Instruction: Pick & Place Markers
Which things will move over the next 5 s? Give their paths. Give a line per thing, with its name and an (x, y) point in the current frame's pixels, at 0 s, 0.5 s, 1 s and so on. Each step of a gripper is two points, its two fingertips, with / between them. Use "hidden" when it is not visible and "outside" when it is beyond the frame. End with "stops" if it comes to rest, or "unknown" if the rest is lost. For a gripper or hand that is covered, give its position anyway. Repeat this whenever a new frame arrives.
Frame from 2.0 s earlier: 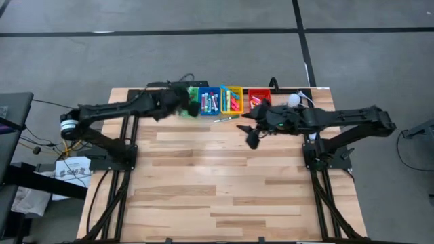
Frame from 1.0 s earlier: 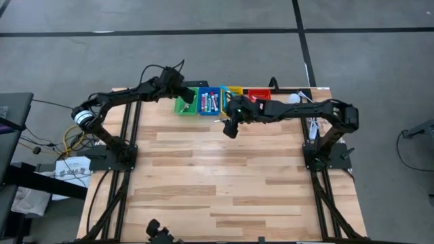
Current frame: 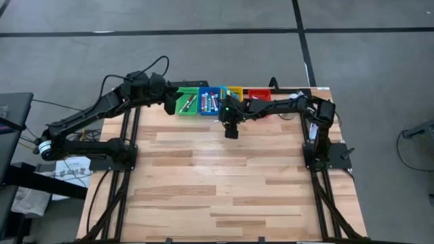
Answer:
robot's right gripper: (223, 125)/(224, 119) (219, 124)/(219, 118) (225, 125)/(224, 120) (226, 130)/(225, 126) (220, 126)/(219, 123) (223, 119)/(223, 116) (227, 122)/(226, 119) (221, 119)/(221, 116) (223, 123)/(222, 120) (218, 119)/(218, 116) (222, 115)/(222, 113)

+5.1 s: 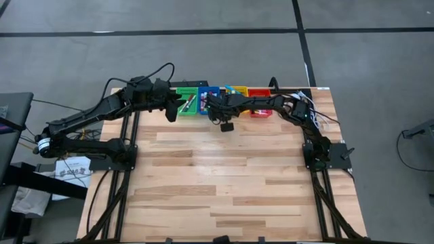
green-capped marker: hidden (226, 120) (225, 121) (226, 123) (227, 123) (226, 127) (226, 132) (226, 135) (227, 138) (221, 125) (207, 102)
robot's right gripper: (222, 115)/(222, 113) (225, 119)/(225, 116) (222, 120)/(221, 118) (224, 125)/(224, 122) (224, 127)/(224, 124) (223, 127)/(223, 126) (223, 133)/(223, 133) (223, 140)/(222, 137) (225, 141)/(225, 140) (220, 130)/(220, 129) (204, 112)/(204, 111)

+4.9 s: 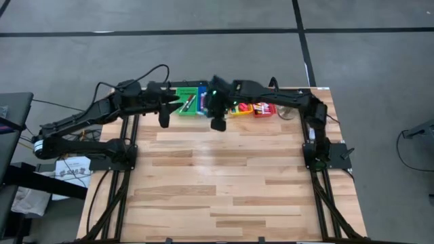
green-capped marker: (208, 102) (203, 102) (197, 101) (191, 100) (191, 101) (191, 100) (192, 103) (195, 111) (198, 119) (203, 124) (203, 124)
robot's left gripper: (181, 98)/(183, 104) (182, 93)/(184, 101) (191, 91)/(193, 101) (195, 97)/(196, 107) (200, 95)/(201, 105) (200, 94)/(201, 101) (200, 97)/(200, 98) (200, 95)/(200, 96) (194, 83)/(194, 83) (188, 81)/(188, 81) (191, 103)/(192, 105)
robot's right gripper: (209, 118)/(209, 117) (201, 99)/(201, 98) (197, 105)/(197, 104) (196, 103)/(196, 102) (195, 103)/(195, 102) (195, 105)/(195, 103) (195, 105)/(195, 103) (195, 106)/(195, 101) (200, 107)/(201, 94) (210, 111)/(212, 100) (223, 119)/(223, 107)

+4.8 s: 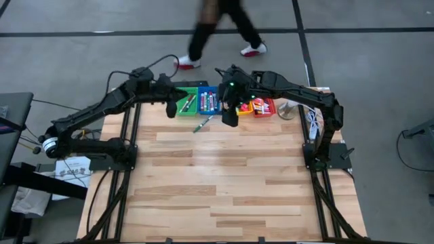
green-capped marker: (203, 124) (203, 124) (203, 124) (203, 124) (203, 124) (203, 124) (203, 124) (204, 125) (203, 126) (198, 127) (189, 107)
robot's left gripper: (188, 93)/(188, 94) (198, 116)/(200, 120) (205, 128)/(208, 131) (207, 129)/(211, 131) (203, 125)/(207, 127) (202, 122)/(205, 125) (196, 129)/(199, 132) (195, 134)/(196, 135) (197, 140)/(198, 140) (200, 133)/(201, 134) (184, 109)/(185, 109)
robot's right gripper: (217, 115)/(218, 103) (227, 123)/(226, 113) (236, 119)/(236, 109) (237, 134)/(237, 124) (237, 134)/(238, 124) (237, 134)/(238, 124) (236, 132)/(236, 122) (235, 132)/(236, 123) (235, 137)/(235, 127) (235, 138)/(234, 128) (233, 134)/(234, 125)

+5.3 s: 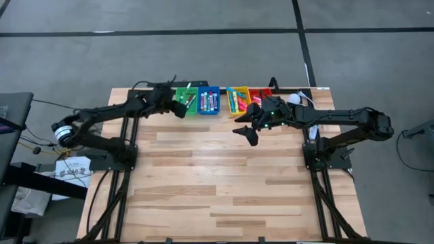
green-capped marker: (185, 92) (188, 100) stops
robot's left gripper: (179, 104)/(180, 104) (182, 104)/(184, 105) (183, 100)/(186, 103) (157, 101)/(158, 105) (162, 109)/(163, 112) (167, 116)/(169, 118) stops
robot's right gripper: (233, 131)/(234, 122) (232, 130)/(233, 121) (231, 130)/(234, 122) (266, 115)/(266, 103) (282, 127)/(282, 116) (274, 134)/(274, 125) stops

